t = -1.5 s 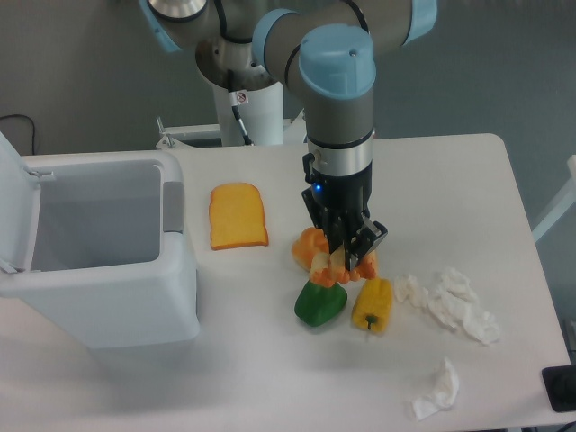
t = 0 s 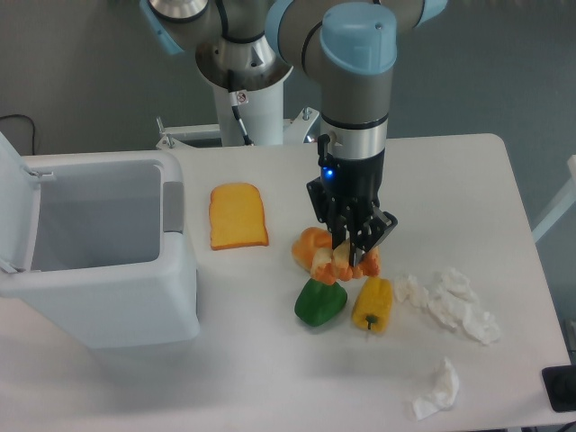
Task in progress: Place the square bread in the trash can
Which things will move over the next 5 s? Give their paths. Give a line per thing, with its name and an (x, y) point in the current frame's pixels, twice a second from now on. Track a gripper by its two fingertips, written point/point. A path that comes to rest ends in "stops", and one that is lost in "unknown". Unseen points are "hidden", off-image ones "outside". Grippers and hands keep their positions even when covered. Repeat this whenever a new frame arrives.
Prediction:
lumpy orange and cream bread piece: (345, 265) (343, 261) (330, 255) (302, 250) (265, 248) (214, 246) (145, 236) (106, 224) hidden hidden hidden
gripper: (358, 265)/(341, 252) (361, 261)/(342, 249) (346, 254)/(324, 244) (324, 244)/(300, 235) (291, 243)/(264, 234) (235, 243)/(208, 232) (165, 235)/(137, 221) (127, 223)/(100, 207) (119, 208)/(91, 191) (121, 210)/(82, 186) (125, 212)/(82, 186)

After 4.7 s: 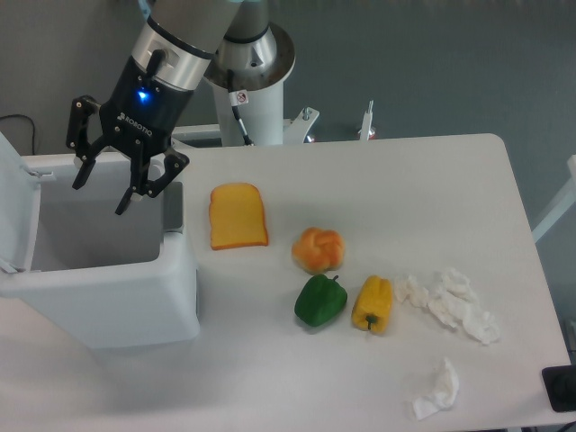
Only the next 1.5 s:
gripper: (122, 211)/(83, 186) (127, 212)/(80, 183) (152, 216)/(89, 179) (221, 231)/(161, 206)

